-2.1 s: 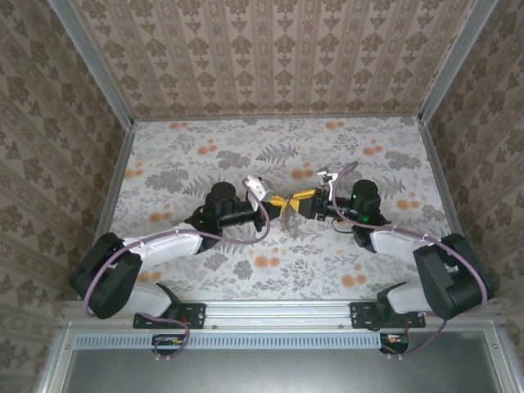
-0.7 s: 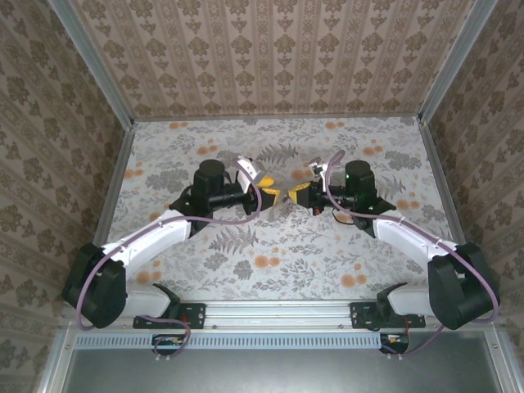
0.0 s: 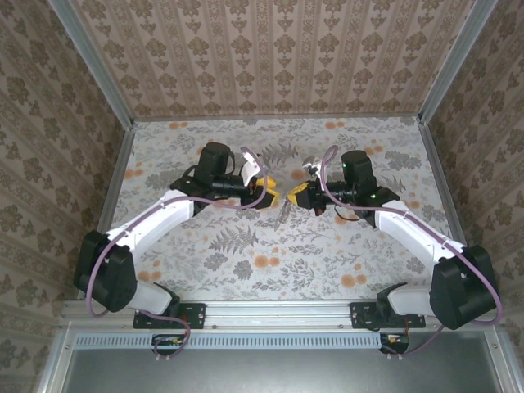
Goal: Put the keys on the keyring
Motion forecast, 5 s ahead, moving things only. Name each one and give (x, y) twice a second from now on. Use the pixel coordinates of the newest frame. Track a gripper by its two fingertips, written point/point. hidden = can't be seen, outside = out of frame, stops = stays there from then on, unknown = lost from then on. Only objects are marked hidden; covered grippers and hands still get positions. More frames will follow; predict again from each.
metal plate with keyrings: (282, 214) (286, 217) (286, 216) (288, 215) (291, 212) (292, 210) (291, 209) (287, 207) stops
key with purple tag: (287, 207) (288, 208) (288, 208) (289, 206) (293, 202) (295, 199) (294, 196) (293, 194) (289, 197) stops
robot's left gripper: (275, 186)/(279, 196) (282, 189)/(284, 199) (286, 193)/(287, 198) (289, 196)/(289, 196) (291, 195)/(291, 196) (291, 190)/(291, 190) (291, 190)/(291, 190) (288, 188)/(288, 188) stops
robot's right gripper: (288, 196)/(289, 196) (288, 197)/(288, 197) (288, 196)/(288, 196) (289, 195)/(290, 194) (296, 193)/(304, 185) (298, 197)/(306, 190) (292, 201)/(299, 194) (294, 199)/(294, 199) (288, 207)/(289, 207) (297, 202)/(303, 196) (295, 192)/(300, 186)

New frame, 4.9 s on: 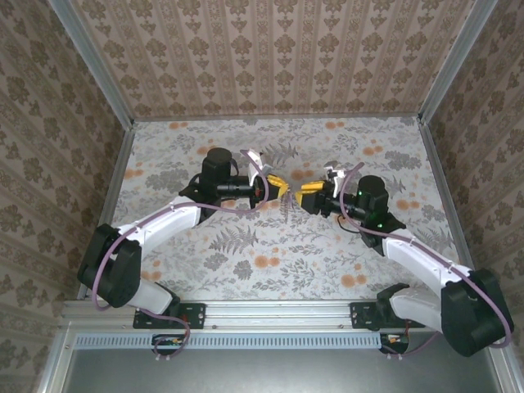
key with purple tag: (287, 199) (287, 199) (287, 197) (286, 194) (286, 192) (287, 188) (287, 196) (287, 196) (288, 196) (289, 197) (291, 192)
robot's left gripper: (286, 187)/(287, 187) (287, 188)/(287, 188) (287, 188)/(287, 188) (287, 187)/(287, 188) (280, 179)/(282, 185) (274, 175)/(277, 185) (277, 180)/(279, 189) (282, 182)/(283, 191) (286, 187)/(286, 188) (287, 187)/(287, 187) (289, 180)/(289, 180)
robot's right gripper: (296, 193)/(302, 187) (291, 190)/(295, 185) (291, 188)/(291, 186) (291, 188)/(291, 187) (289, 184)/(290, 184) (288, 178)/(288, 178) (288, 187)/(288, 187) (287, 188)/(287, 188) (288, 186)/(288, 186) (301, 185)/(308, 177) (292, 197)/(301, 188)

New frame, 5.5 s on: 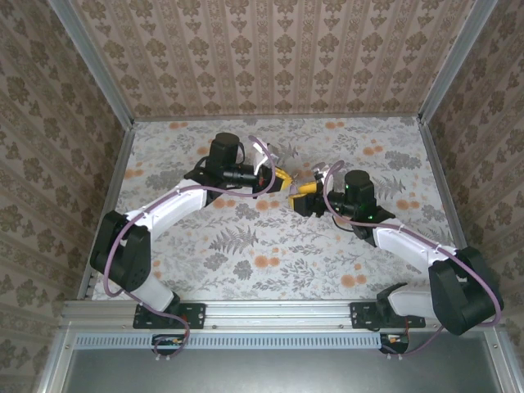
metal plate with keyrings: (293, 192) (288, 205) (288, 197) (290, 200) (292, 202) (291, 202) (289, 206) (280, 210) (287, 205) (290, 199) (289, 197)
robot's right gripper: (290, 197)/(299, 189) (299, 192)/(308, 182) (297, 194)/(305, 186) (304, 188)/(312, 179) (300, 193)/(308, 185) (293, 198)/(301, 191) (292, 190)/(293, 189) (286, 200)/(286, 200) (291, 202)/(297, 195) (305, 188)/(313, 182) (294, 181)/(299, 175)

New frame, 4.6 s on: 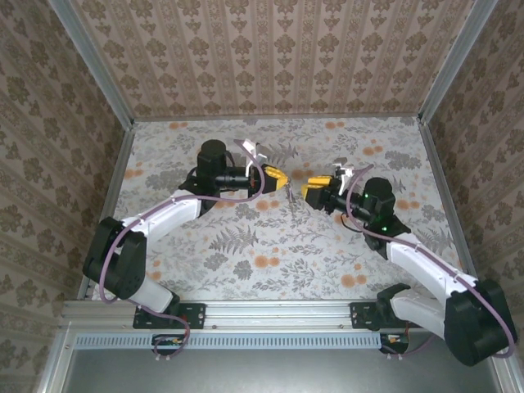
robot's left gripper: (286, 179)/(286, 180) (287, 176)/(287, 176) (287, 176)/(287, 176) (288, 177)/(288, 178) (286, 176)/(286, 179) (275, 166)/(277, 176) (277, 176)/(278, 184) (285, 181)/(285, 189) (287, 186)/(287, 186) (290, 188)/(290, 188) (289, 180)/(289, 181)
robot's right gripper: (302, 186)/(309, 180) (293, 181)/(297, 174) (290, 179)/(293, 174) (290, 176)/(290, 174) (289, 177)/(289, 177) (290, 171)/(290, 171) (288, 181)/(288, 181) (287, 183)/(288, 182) (288, 182)/(288, 182) (299, 176)/(304, 170) (302, 183)/(307, 178)

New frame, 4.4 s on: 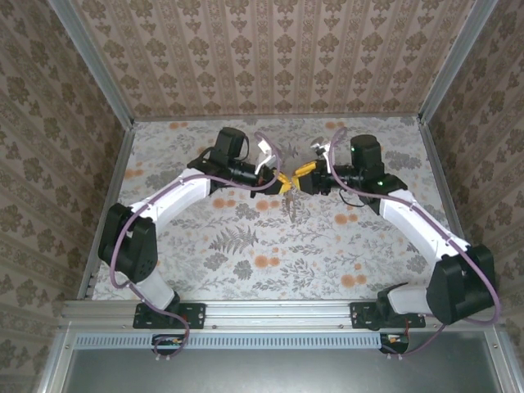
metal plate with keyrings: (290, 203) (287, 202) (284, 200) (282, 197) (282, 192) (281, 192) (281, 192) (279, 194) (277, 192) (282, 190) (289, 190)
key with purple tag: (289, 193) (290, 191) (290, 189) (290, 188) (288, 186) (288, 185) stops
robot's left gripper: (290, 186)/(290, 186) (289, 180)/(289, 181) (290, 179)/(290, 180) (288, 180)/(288, 180) (287, 180)/(287, 180) (288, 176)/(288, 177) stops
robot's right gripper: (293, 179)/(297, 173) (304, 182)/(309, 177) (295, 184)/(298, 180) (295, 184)/(296, 184) (287, 188)/(288, 186) (299, 190)/(304, 186) (288, 192)/(294, 186) (285, 187)/(286, 187) (278, 191)/(278, 191) (296, 192)/(302, 186) (297, 182)/(302, 177)

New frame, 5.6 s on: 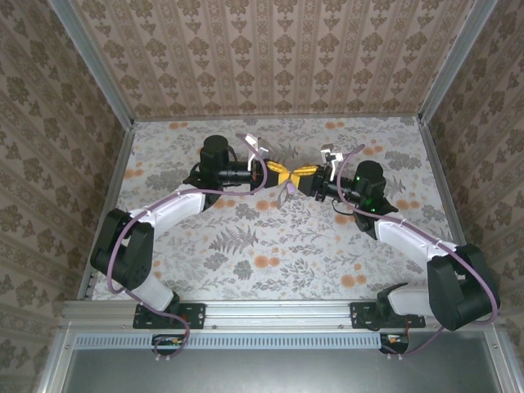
metal plate with keyrings: (286, 192) (287, 194) (286, 191) (282, 195) (280, 200) (281, 202) (287, 204) (292, 203) (293, 201) (287, 204) (286, 208)
robot's left gripper: (288, 174)/(288, 175) (288, 174)/(288, 175) (283, 171)/(284, 177) (277, 169)/(279, 178) (285, 178)/(286, 187) (289, 183)/(289, 184) (290, 183)/(290, 183) (290, 181)/(290, 181) (291, 179)/(291, 179) stops
robot's right gripper: (292, 176)/(294, 172) (291, 174)/(291, 173) (290, 174)/(290, 174) (291, 174)/(291, 173) (290, 182)/(290, 182) (289, 182)/(290, 182) (291, 182)/(295, 176) (302, 190)/(311, 183) (294, 195)/(303, 187) (289, 190)/(294, 185) (291, 193)/(291, 193)

